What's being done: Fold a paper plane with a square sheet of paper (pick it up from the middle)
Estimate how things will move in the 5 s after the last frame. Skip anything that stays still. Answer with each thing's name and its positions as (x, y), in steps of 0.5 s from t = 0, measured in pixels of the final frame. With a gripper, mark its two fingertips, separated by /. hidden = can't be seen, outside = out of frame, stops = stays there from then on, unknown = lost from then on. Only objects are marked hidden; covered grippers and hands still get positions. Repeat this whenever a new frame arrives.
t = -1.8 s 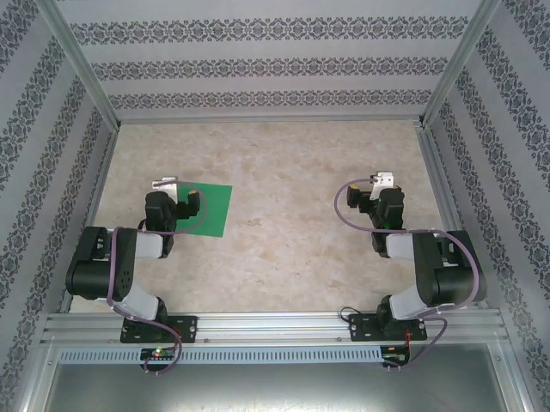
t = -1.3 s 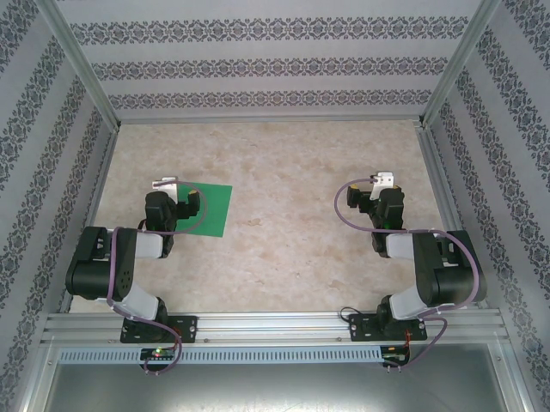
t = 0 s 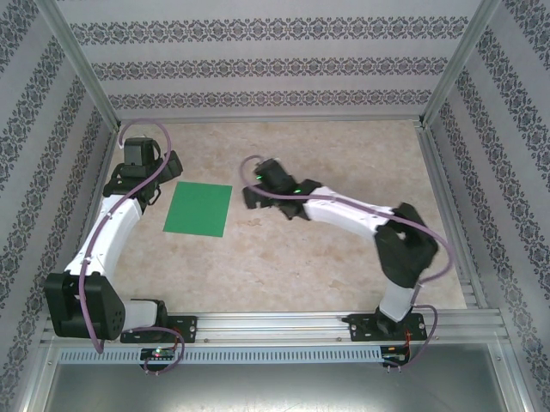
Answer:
green paper sheet: (198, 209) (211, 213) (224, 217) (237, 221) (251, 224) (265, 227) (279, 230) (279, 230) (279, 230) (249, 220) (241, 217)
robot's left gripper: (140, 173)/(171, 161) (138, 178)/(169, 166) (137, 178)/(168, 166) (137, 180)/(168, 168) (143, 181)/(174, 168) (159, 194)/(186, 180) (160, 196)/(187, 181) (162, 197)/(189, 183) (172, 207)/(196, 191) (194, 230)/(212, 212) (218, 222)/(230, 207)
robot's right gripper: (252, 193)/(281, 187) (206, 217)/(218, 213) (207, 225)/(218, 222) (251, 230)/(263, 227) (295, 238)/(313, 236) (263, 228)/(292, 224) (265, 229)/(291, 226) (265, 231)/(290, 229) (269, 230)/(288, 229) (248, 221)/(256, 222) (241, 210)/(247, 214)

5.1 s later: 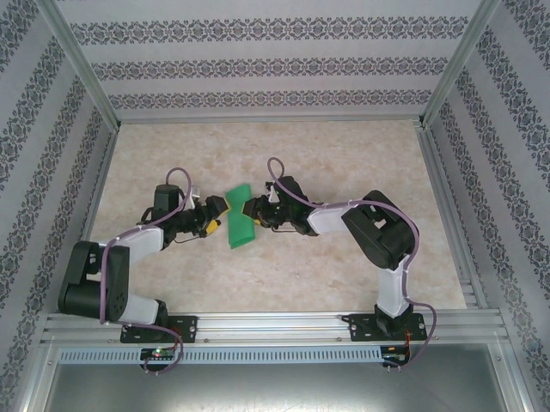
green paper sheet: (241, 216) (242, 218) (243, 219) (245, 221) (249, 225) (253, 228) stops
robot's left gripper: (221, 222)/(231, 208) (229, 221)/(233, 213) (233, 217)/(235, 212) (233, 217)/(234, 216) (238, 223)/(238, 222) (244, 225)/(245, 225) (244, 226)/(244, 226) (226, 218)/(236, 210) (204, 223)/(225, 209) (207, 224)/(229, 213) (214, 227)/(233, 216)
robot's right gripper: (242, 211)/(247, 216) (244, 210)/(248, 215) (244, 212)/(249, 217) (247, 217)/(255, 224) (253, 219)/(267, 226) (258, 224)/(272, 228) (260, 227)/(272, 230) (262, 229)/(272, 232) stops

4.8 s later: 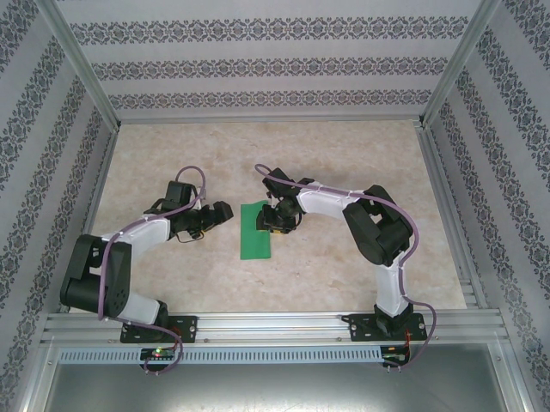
robot's left gripper: (212, 226)/(231, 216) (222, 225)/(235, 216) (239, 225)/(245, 221) (246, 226)/(248, 226) (248, 228)/(249, 228) (246, 222)/(246, 222) (247, 222)/(247, 222) (248, 229)/(248, 228) stops
robot's right gripper: (262, 231)/(273, 233) (262, 232)/(273, 234) (262, 232)/(274, 234) (262, 232)/(274, 234) (262, 232)/(274, 234) (262, 233)/(274, 234) (262, 233)/(274, 235) (262, 233)/(274, 235) (261, 230)/(276, 232) (266, 221)/(266, 221) (255, 225)/(255, 225)

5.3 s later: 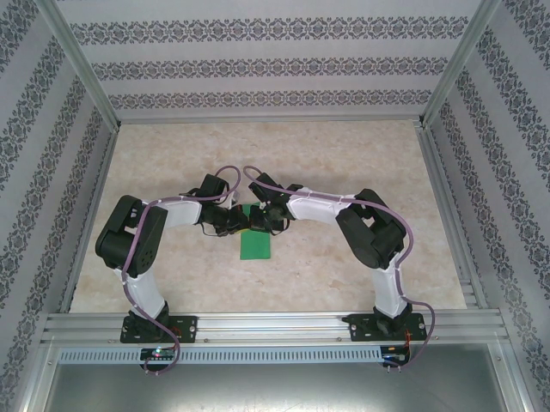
robot's right gripper: (256, 228)/(256, 228) (263, 230)/(263, 230) (276, 225)/(276, 225) (260, 227)/(260, 227) (278, 223)/(278, 223) (258, 218)/(258, 218) (280, 207)/(280, 207) (261, 211)/(261, 211) (280, 198)/(280, 198) (262, 223)/(262, 223) (262, 233)/(262, 233)

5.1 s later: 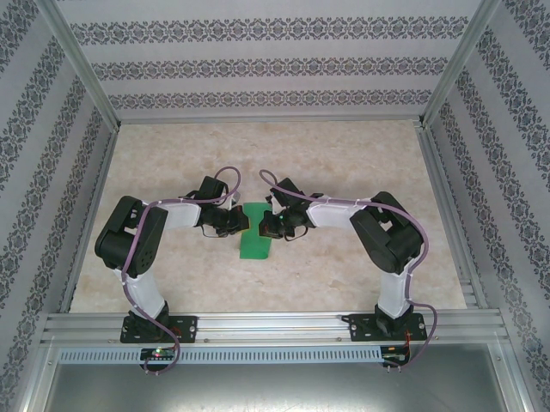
robot's left gripper: (248, 232)/(249, 231) (248, 232)/(249, 232) (249, 232)/(249, 232) (249, 232)/(249, 232) (249, 232)/(249, 231) (248, 230)/(248, 229) (247, 231)/(248, 231) (243, 229)/(245, 228) (263, 222)/(263, 222) (267, 227)/(267, 227) (266, 228)/(266, 228)
robot's right gripper: (261, 234)/(261, 234) (268, 241)/(268, 241) (264, 236)/(264, 236) (263, 247)/(263, 247) (280, 260)/(280, 260) (256, 240)/(256, 240) (268, 253)/(268, 253) (281, 241)/(281, 241) (265, 241)/(265, 241) stops

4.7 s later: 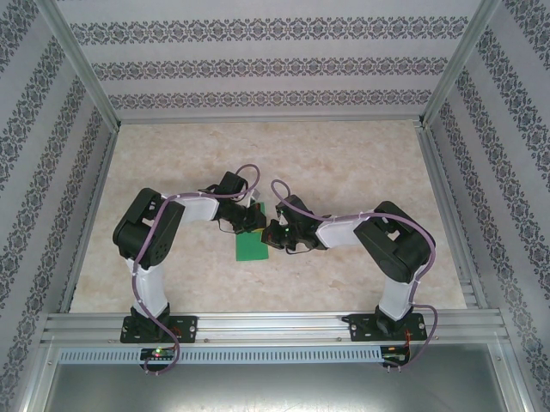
green paper sheet: (251, 232) (251, 232) (251, 232) (251, 232) (251, 233) (252, 234) (252, 234) (253, 237) (253, 241) stops
robot's left gripper: (266, 228)/(267, 228) (266, 228)/(266, 228) (266, 228)/(266, 228) (265, 228)/(266, 227) (265, 220)/(265, 219) (266, 220)/(266, 220) (269, 227)/(269, 226) (267, 227)/(268, 227) (264, 216)/(264, 216) (248, 201)/(248, 201) (207, 182)/(226, 174)
robot's right gripper: (263, 240)/(263, 240) (264, 245)/(264, 245) (274, 263)/(274, 263) (263, 246)/(263, 246) (264, 248)/(264, 248) (265, 250)/(265, 250) (265, 250)/(265, 250) (266, 252)/(266, 252) (269, 255)/(269, 255) (270, 257)/(270, 257) (251, 234)/(251, 234)

